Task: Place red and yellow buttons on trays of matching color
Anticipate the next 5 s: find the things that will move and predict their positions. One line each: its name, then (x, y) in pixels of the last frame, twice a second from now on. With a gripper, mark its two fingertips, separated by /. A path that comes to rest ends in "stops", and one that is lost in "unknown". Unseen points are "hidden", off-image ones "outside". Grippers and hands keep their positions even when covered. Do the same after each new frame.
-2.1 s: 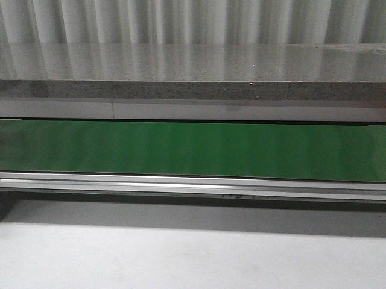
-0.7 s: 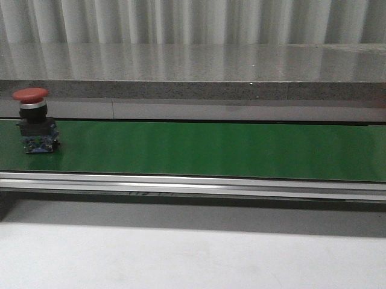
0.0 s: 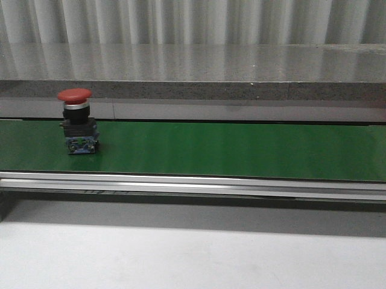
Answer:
red push button: (78, 122) (109, 122) (139, 123) (169, 123) (200, 124) (230, 125) (262, 125) (294, 126) (324, 121) hidden hidden
yellow push button: hidden hidden hidden hidden (2, 125) (19, 124) (47, 124) (76, 124) (106, 125) (136, 125) (168, 126)
robot's right gripper: outside outside outside outside outside outside outside (306, 99)/(353, 97) (308, 109)/(331, 107) outside outside

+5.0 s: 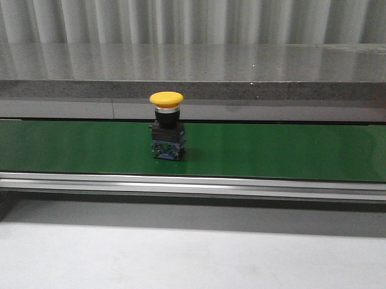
yellow push button: (168, 126) (198, 126) (228, 127) (260, 128) (293, 128) (328, 129) (362, 130) (378, 120) (384, 114) hidden hidden
robot's right gripper: outside outside outside outside outside outside outside (375, 113)/outside outside outside outside

